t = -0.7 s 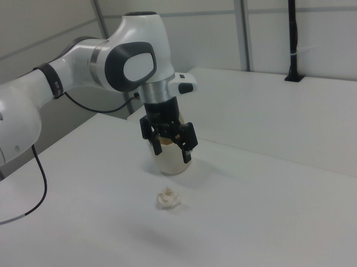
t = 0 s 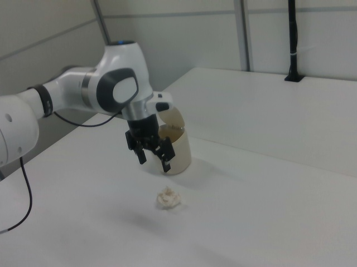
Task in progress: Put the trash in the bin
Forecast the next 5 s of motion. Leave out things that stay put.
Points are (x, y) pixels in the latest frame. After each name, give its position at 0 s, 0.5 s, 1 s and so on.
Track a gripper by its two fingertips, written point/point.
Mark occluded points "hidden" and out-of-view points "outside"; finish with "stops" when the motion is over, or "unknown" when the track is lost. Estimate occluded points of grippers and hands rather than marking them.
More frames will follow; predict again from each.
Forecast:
crumpled white paper ball: (168, 198) (168, 198) (168, 198) (169, 198) (169, 198) (170, 198) (169, 176) (162, 156) (154, 136) hidden hidden
gripper: (168, 170)/(145, 163) (175, 191)/(158, 183) (179, 199)/(164, 192) (178, 201)/(163, 194) (179, 207)/(164, 202) (177, 206)/(170, 203) (175, 188)/(173, 187) (167, 155)/(164, 153) (154, 144)/(152, 143) (160, 136)/(158, 134) (166, 139)/(160, 131)

